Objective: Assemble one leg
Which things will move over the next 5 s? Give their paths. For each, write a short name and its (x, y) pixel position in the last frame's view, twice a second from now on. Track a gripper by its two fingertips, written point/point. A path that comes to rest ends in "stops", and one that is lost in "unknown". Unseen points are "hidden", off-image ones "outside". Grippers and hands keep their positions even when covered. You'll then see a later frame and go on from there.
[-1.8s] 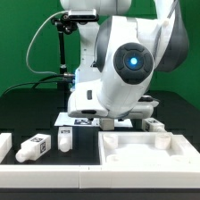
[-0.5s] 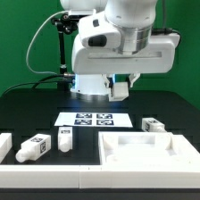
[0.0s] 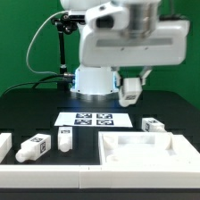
white table leg with markers: (130, 92) (136, 93) (157, 100) (164, 107) (185, 123) (184, 131) (183, 138) (183, 143) (181, 143) (179, 142) (179, 142)
gripper: (127, 83)/(141, 82) (129, 83)/(143, 82) (149, 87)/(164, 86) (152, 92)/(168, 92) (180, 111)/(197, 111) (174, 118)/(189, 117) (174, 126)/(190, 125) (174, 130)/(190, 129) (171, 129)/(189, 129) (162, 124)/(198, 122) (162, 133)/(198, 131)

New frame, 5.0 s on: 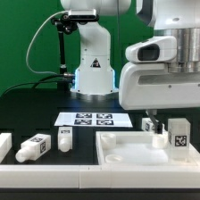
white table leg with markers: (179, 142) (179, 142) (180, 143) (181, 143) (182, 143) (182, 143) (176, 143) (178, 144) (183, 144) stops
gripper: (162, 133)/(198, 131) (172, 132)/(190, 133) (170, 131)/(182, 135) (170, 130)/(181, 135) (160, 135)/(197, 138) (158, 137)/(195, 136) (169, 136)/(185, 137) (176, 136)/(189, 140) (185, 136)/(192, 141) (166, 137)/outside (164, 135)/outside

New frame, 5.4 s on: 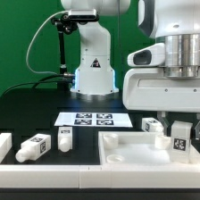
white table leg with markers: (181, 144) (181, 145) (181, 145) (181, 145) (181, 145) (181, 145) (181, 145) (182, 145) (182, 145) (182, 145) (176, 144)
gripper: (174, 136)/(192, 137) (174, 135)/(187, 139) (181, 134)/(186, 141) (179, 131)/outside (165, 136)/outside (171, 137)/(192, 137) (175, 135)/(189, 139) (180, 135)/(186, 140) (168, 136)/outside (163, 138)/outside (170, 139)/(189, 141)

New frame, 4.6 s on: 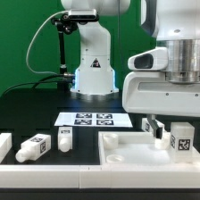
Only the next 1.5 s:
white table leg with markers: (182, 145) (175, 144) (165, 143) (165, 143)
white square tabletop: (141, 152) (138, 150) (133, 147) (134, 149)
gripper: (163, 138)/outside (168, 138)/(186, 141) (154, 136)/(168, 141) (153, 129)/(174, 135)

